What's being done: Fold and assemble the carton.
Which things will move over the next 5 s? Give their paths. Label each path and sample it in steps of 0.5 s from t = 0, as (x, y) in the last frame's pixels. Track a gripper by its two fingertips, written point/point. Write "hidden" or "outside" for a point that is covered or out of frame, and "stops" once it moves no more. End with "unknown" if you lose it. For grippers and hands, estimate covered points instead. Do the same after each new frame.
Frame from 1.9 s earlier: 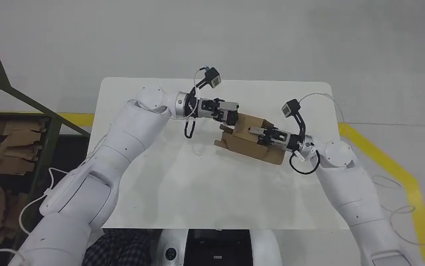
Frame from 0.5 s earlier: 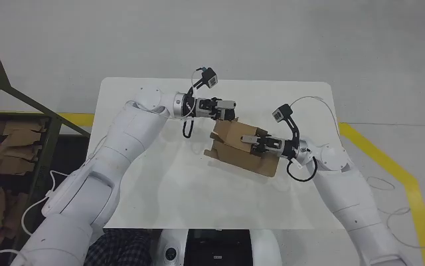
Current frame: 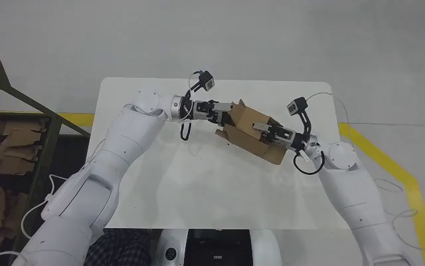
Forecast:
brown cardboard carton: (252, 132) (257, 127) (260, 120) (259, 119) (257, 119) (256, 119) (257, 120) (254, 124) (254, 125) (255, 124) (258, 122)
robot's left gripper: (231, 119)/(231, 107) (235, 125)/(235, 113) (236, 126)/(236, 114) (236, 125)/(236, 111) (235, 122)/(235, 108) (233, 120)/(233, 106) (222, 114)/(220, 98) (225, 116)/(223, 101) (231, 118)/(230, 102) (235, 119)/(235, 105) (238, 119)/(237, 105)
robot's right gripper: (253, 124)/(253, 124) (255, 118)/(255, 118) (257, 111)/(257, 112) (253, 112)/(253, 113) (251, 115)/(251, 115) (252, 115)/(252, 116) (259, 113)/(259, 113) (256, 119)/(255, 119) (254, 122)/(253, 122) stops

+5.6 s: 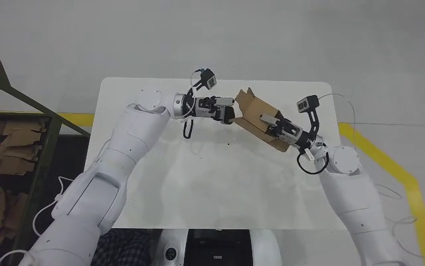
brown cardboard carton: (260, 120) (268, 114) (258, 120) (250, 125) (252, 125) (250, 129) (245, 137) (248, 134) (251, 131) (254, 130) (255, 131)
robot's left gripper: (234, 117)/(233, 101) (234, 120)/(232, 105) (232, 116)/(230, 100) (233, 115)/(230, 98) (235, 116)/(233, 98) (223, 106)/(220, 87) (229, 110)/(227, 92) (233, 116)/(230, 98) (232, 114)/(231, 97) (221, 114)/(229, 106) (219, 115)/(231, 110)
robot's right gripper: (260, 116)/(260, 116) (270, 106)/(270, 106) (256, 116)/(256, 116) (247, 121)/(247, 121) (250, 120)/(250, 120) (248, 129)/(248, 130) (241, 138)/(241, 138) (247, 128)/(247, 128) (249, 126)/(249, 126) (253, 124)/(253, 124) (252, 126)/(252, 126)

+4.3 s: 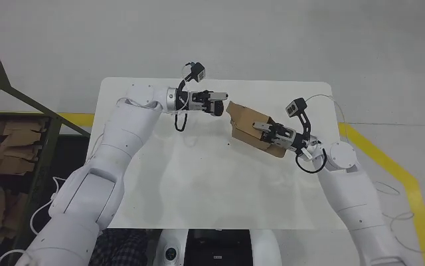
brown cardboard carton: (254, 129) (255, 130) (256, 131) (257, 132) (260, 132) (260, 133) stops
robot's left gripper: (223, 109)/(226, 96) (220, 117)/(231, 111) (218, 116)/(233, 112) (219, 119)/(234, 113) (223, 122)/(236, 117) (225, 123)/(239, 119) (229, 126)/(243, 123) (231, 126)/(245, 123) (233, 126)/(247, 124) (233, 126)/(248, 124) (228, 129)/(243, 126)

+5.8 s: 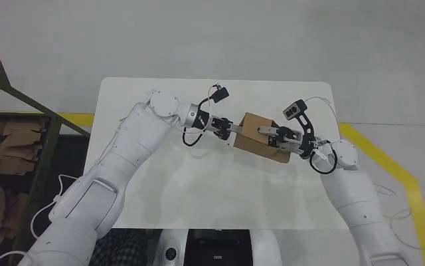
brown cardboard carton: (260, 137) (259, 137) (258, 138) (258, 140) (260, 139) (265, 136) (268, 134) (266, 134) (264, 134) (261, 134) (255, 137)
robot's left gripper: (229, 134)/(245, 132) (230, 133)/(245, 131) (229, 132)/(244, 130) (230, 132)/(246, 131) (227, 130)/(242, 128) (219, 117)/(231, 119) (217, 95)/(227, 118) (218, 95)/(228, 123) (223, 100)/(232, 129) (231, 107)/(237, 144) (237, 111)/(241, 149)
robot's right gripper: (258, 129)/(258, 129) (258, 129)/(257, 129) (258, 130)/(257, 130) (257, 133)/(257, 133) (260, 132)/(260, 132) (263, 129)/(263, 129) (266, 123)/(266, 123) (262, 122)/(262, 122) (258, 124)/(258, 125) (255, 127)/(255, 127) (248, 130)/(248, 131)

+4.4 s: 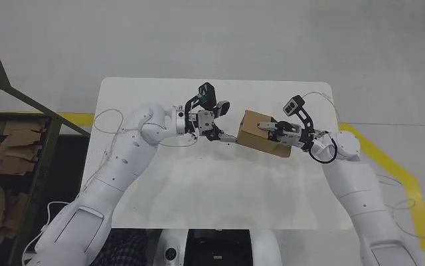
brown cardboard carton: (262, 134) (256, 137) (253, 139) (255, 140) (256, 142) (255, 143) (254, 145) stops
robot's left gripper: (229, 106)/(235, 142) (236, 111)/(241, 149) (239, 113)/(243, 151) (240, 117)/(243, 153) (242, 120)/(244, 152) (237, 118)/(240, 155) (238, 122)/(238, 161) (238, 124)/(237, 163) (237, 126)/(236, 165) (238, 126)/(237, 165) (242, 134)/(242, 155)
robot's right gripper: (257, 125)/(257, 125) (249, 130)/(248, 130) (246, 133)/(246, 133) (245, 134)/(245, 134) (246, 136)/(246, 136) (247, 139)/(247, 139) (241, 141)/(241, 142) stops

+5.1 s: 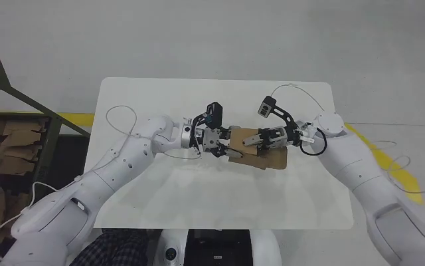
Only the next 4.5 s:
brown cardboard carton: (255, 148) (253, 144) (250, 139) (248, 136) (249, 136) (252, 137) (254, 138) (254, 139) (254, 139) (252, 136)
robot's left gripper: (242, 133)/(242, 155) (240, 132)/(241, 154) (234, 126)/(236, 148) (231, 122)/(234, 147) (233, 122)/(235, 147) (237, 123)/(239, 149) (239, 123)/(241, 149) (239, 122)/(241, 149) (240, 123)/(242, 151) (236, 121)/(238, 147)
robot's right gripper: (243, 143)/(243, 143) (249, 133)/(243, 145) (267, 122)/(255, 137) (257, 130)/(257, 130) (251, 134)/(251, 134) (244, 137)/(244, 138) (238, 139)/(238, 139) (236, 138)/(236, 139) (235, 139)/(235, 139) (248, 130)/(248, 130)

